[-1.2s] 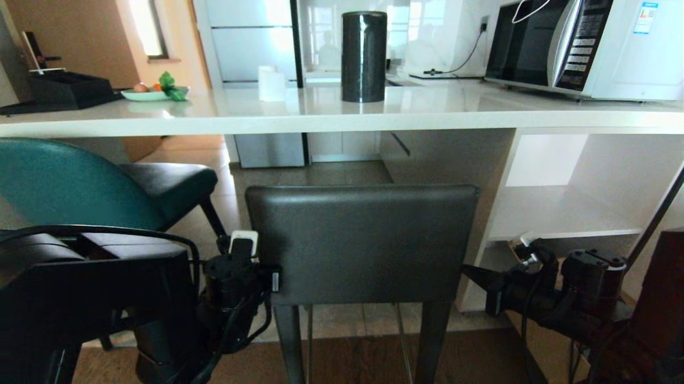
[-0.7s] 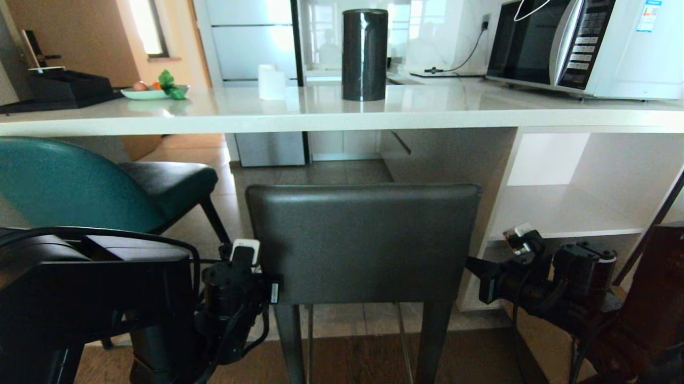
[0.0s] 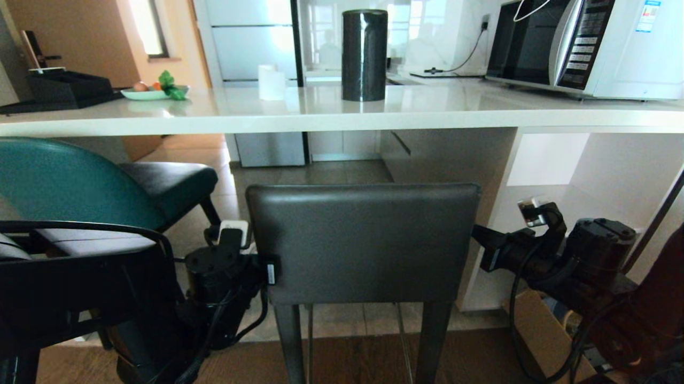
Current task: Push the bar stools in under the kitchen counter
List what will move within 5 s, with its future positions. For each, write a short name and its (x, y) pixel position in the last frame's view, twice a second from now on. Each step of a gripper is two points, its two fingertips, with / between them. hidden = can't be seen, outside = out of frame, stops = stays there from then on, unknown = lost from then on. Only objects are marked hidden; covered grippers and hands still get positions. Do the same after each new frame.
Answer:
robot's left gripper: (260, 242)/(262, 242) (259, 239)/(261, 239) (260, 238)/(261, 238) (258, 235)/(260, 235) (258, 235)/(260, 235) (258, 236)/(260, 236) (258, 244)/(260, 244) (238, 250)/(240, 250) (170, 237)/(172, 237) (16, 227)/(19, 226) outside
robot's right gripper: (466, 225)/(467, 225) (463, 208)/(464, 207) (458, 212)/(460, 212) (457, 211)/(459, 211) (457, 211)/(458, 211) (457, 211)/(459, 211) (462, 215)/(464, 215) (487, 214)/(489, 213) (575, 202)/(577, 202) outside outside

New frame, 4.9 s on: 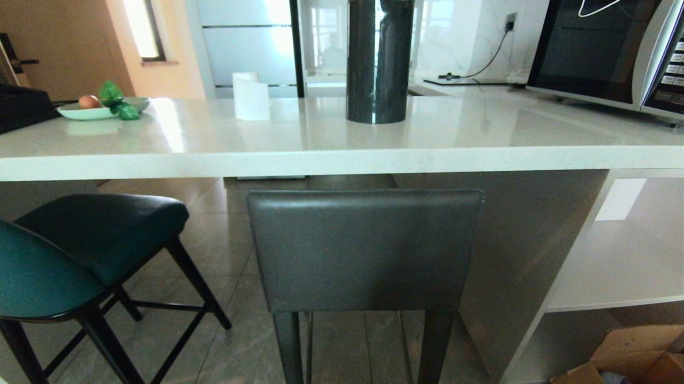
gray leather bar stool: (363, 272) (363, 272) (363, 272) (363, 272) (363, 271) (362, 265) (360, 250) (371, 239) (410, 238) (449, 236) (475, 236)

